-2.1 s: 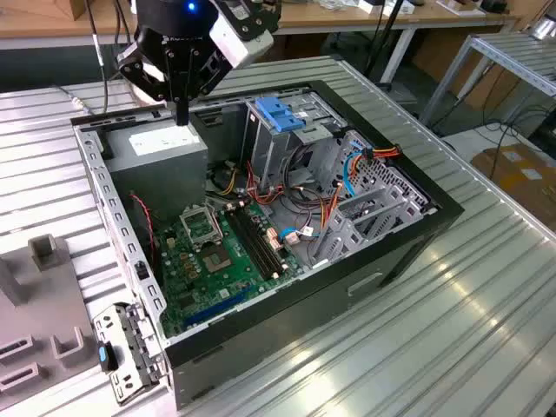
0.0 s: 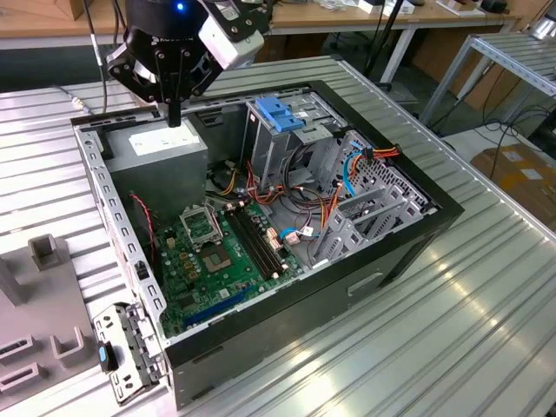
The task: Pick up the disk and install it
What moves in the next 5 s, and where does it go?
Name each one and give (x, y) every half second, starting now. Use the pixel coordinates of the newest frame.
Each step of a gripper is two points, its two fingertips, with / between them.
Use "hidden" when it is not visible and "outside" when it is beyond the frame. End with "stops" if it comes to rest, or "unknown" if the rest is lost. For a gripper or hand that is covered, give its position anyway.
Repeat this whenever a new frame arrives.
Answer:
gripper: (177, 127)/(177, 127) (175, 128)/(175, 128) (169, 129)/(168, 129) (163, 130)/(163, 130) (157, 132)/(157, 132) (151, 133)/(151, 133) (140, 135)/(139, 135) (120, 139)/(120, 139) (103, 143)/(102, 143) (84, 146)/(83, 147) (54, 152)/(53, 152)

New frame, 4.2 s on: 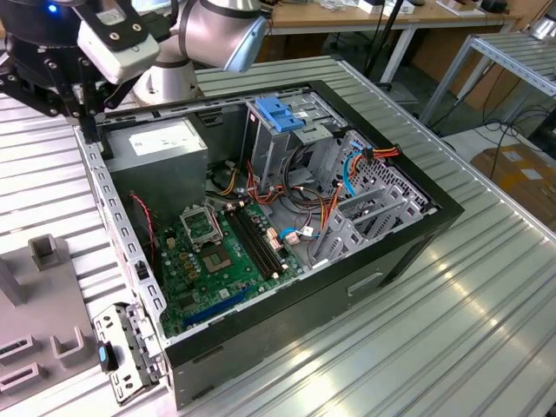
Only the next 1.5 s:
gripper: (96, 144)/(95, 144) (75, 148)/(75, 148) (45, 154)/(45, 154) (26, 158)/(25, 158)

